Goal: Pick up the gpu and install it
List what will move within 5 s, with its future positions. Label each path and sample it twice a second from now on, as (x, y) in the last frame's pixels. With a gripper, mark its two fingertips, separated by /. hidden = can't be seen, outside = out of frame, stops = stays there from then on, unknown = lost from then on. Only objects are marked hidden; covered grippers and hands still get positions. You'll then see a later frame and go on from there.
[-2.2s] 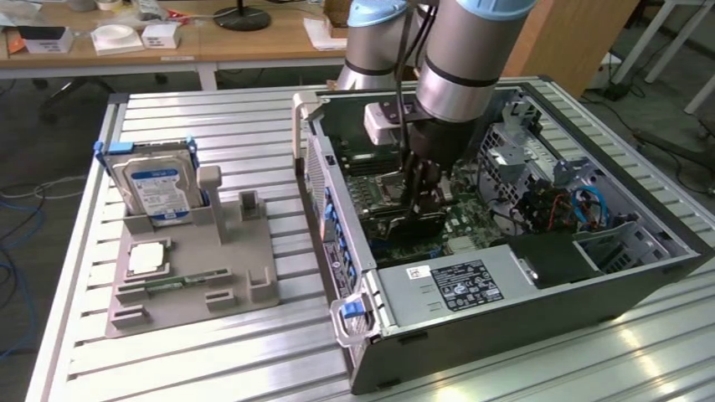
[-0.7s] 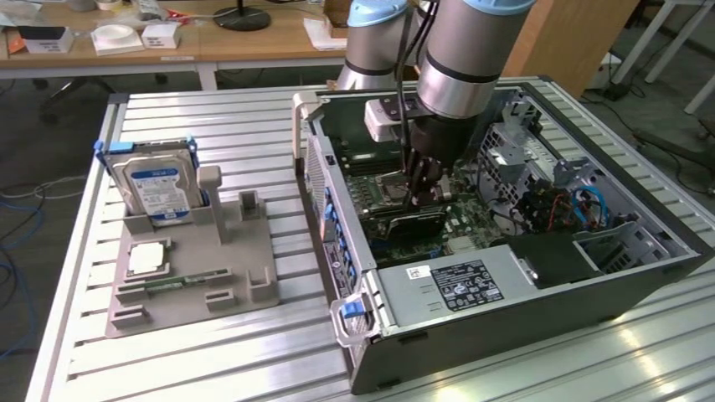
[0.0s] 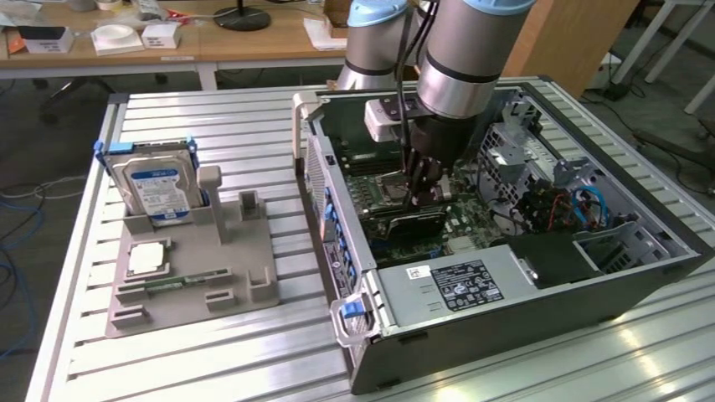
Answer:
gripper: (411, 209)/(411, 209) (409, 209)/(410, 209) (400, 210)/(400, 211) (392, 212)/(392, 212) (382, 214)/(382, 214) (372, 214)/(372, 214) (368, 213)/(369, 213) (366, 211)/(366, 211) (364, 207)/(364, 207) (360, 204)/(360, 205) (357, 206)/(357, 206)

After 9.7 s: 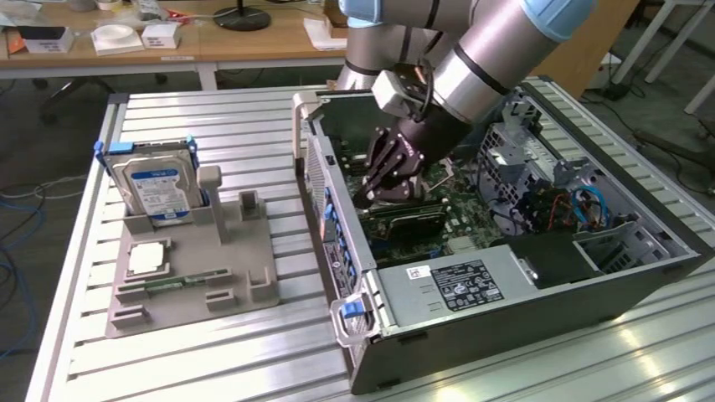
gripper: (361, 206)/(361, 206) (356, 206)/(356, 206) (354, 207)/(354, 207) (354, 208)/(354, 208) (353, 210)/(353, 210) (353, 212)/(353, 212) (359, 211)/(359, 211) (359, 211)/(359, 211) (360, 214)/(360, 214) (363, 218)/(363, 218) (365, 222)/(365, 223)

